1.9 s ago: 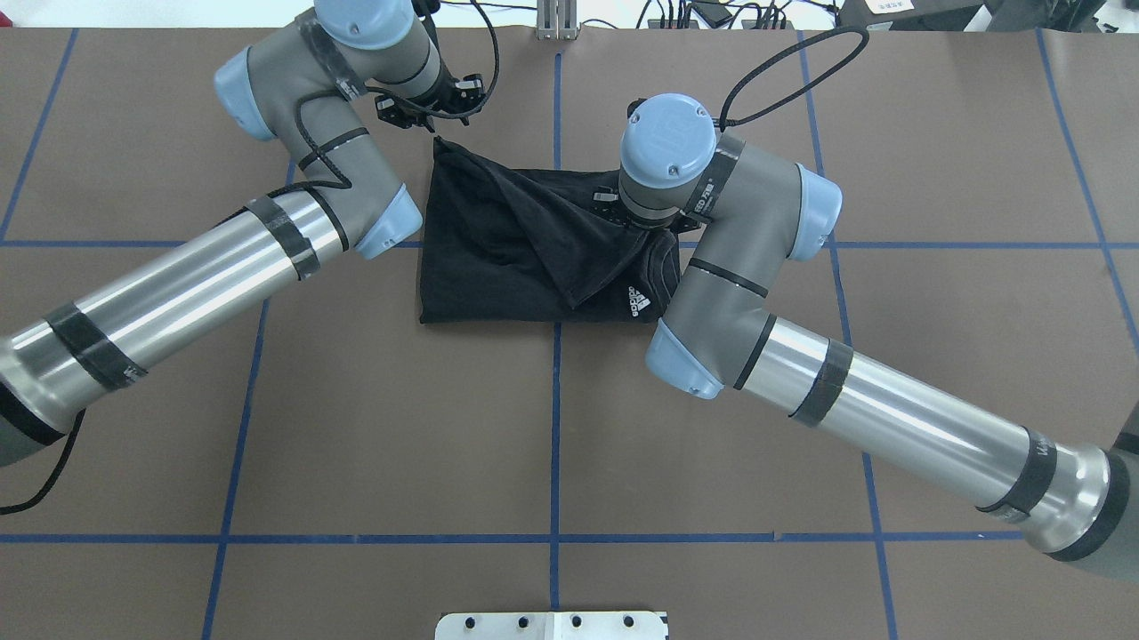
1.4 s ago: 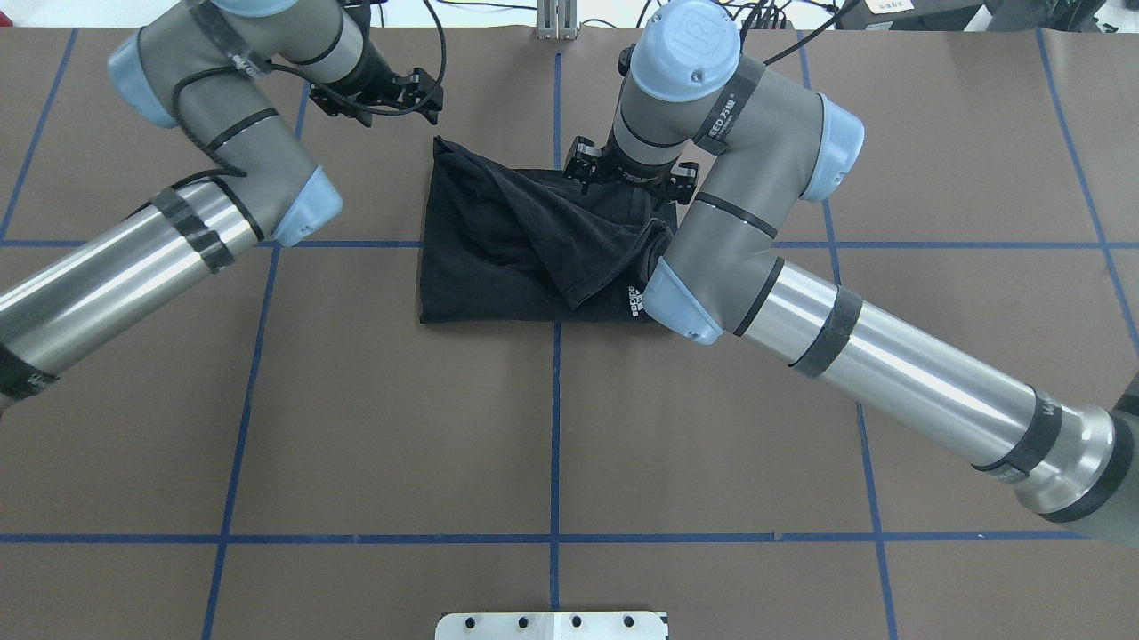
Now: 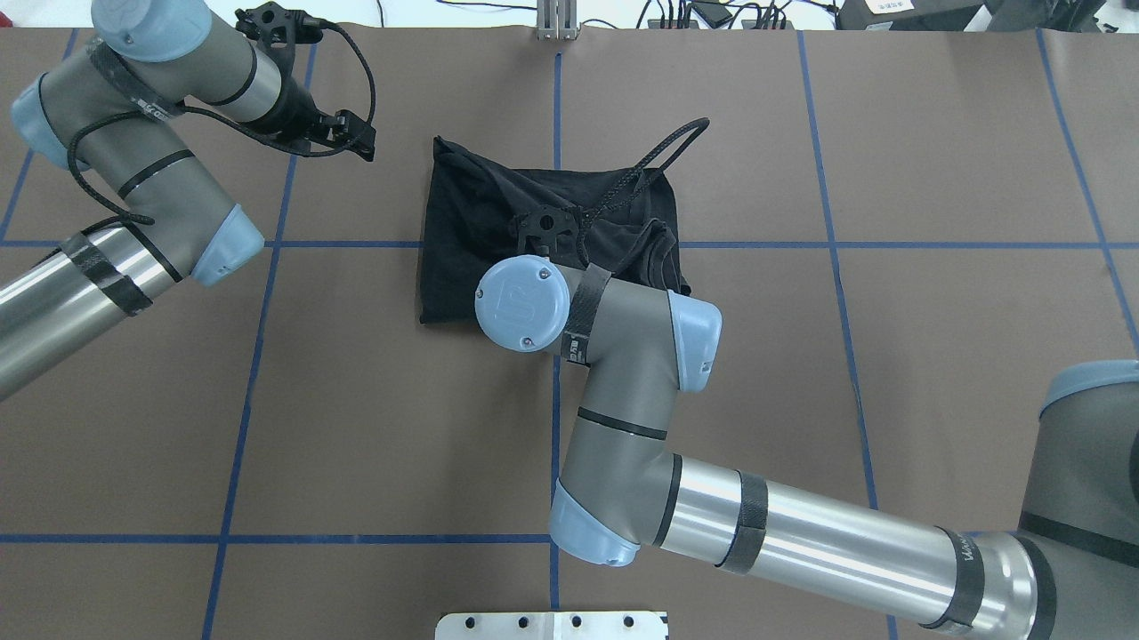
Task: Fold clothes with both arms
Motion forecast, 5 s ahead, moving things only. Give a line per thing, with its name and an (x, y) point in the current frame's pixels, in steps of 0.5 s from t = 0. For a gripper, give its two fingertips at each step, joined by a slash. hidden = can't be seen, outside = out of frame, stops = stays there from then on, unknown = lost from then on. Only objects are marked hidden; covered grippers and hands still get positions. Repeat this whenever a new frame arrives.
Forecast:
robot's right gripper: (567, 306)/(599, 302) (572, 302)/(594, 299) (584, 282)/(584, 282) (605, 223)/(605, 223) (624, 152)/(624, 152) (616, 132)/(616, 132) (553, 202)/(569, 201) (522, 250)/(581, 246) (531, 261)/(586, 253) (553, 254)/(582, 248) (588, 206)/(589, 206)

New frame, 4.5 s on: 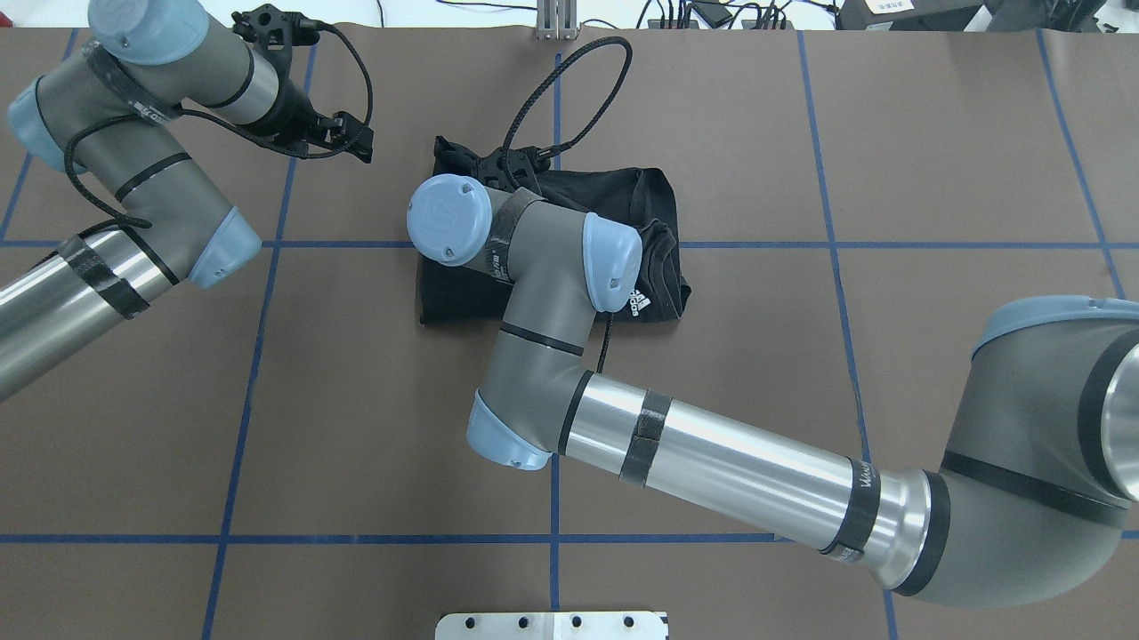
robot's left gripper: (311, 154)/(369, 159) (312, 155)/(370, 159) (312, 154)/(370, 159) (312, 154)/(370, 159) (302, 152)/(360, 156) (188, 138)/(248, 152) outside/(40, 153) outside outside outside outside
robot's right gripper: (553, 254)/(582, 248) (587, 207)/(589, 206) (618, 154)/(620, 153) (597, 141)/(633, 126) (579, 111)/(641, 92) (651, 103)/(716, 85) (810, 138)/(876, 117) (997, 192)/(1063, 172) outside outside outside

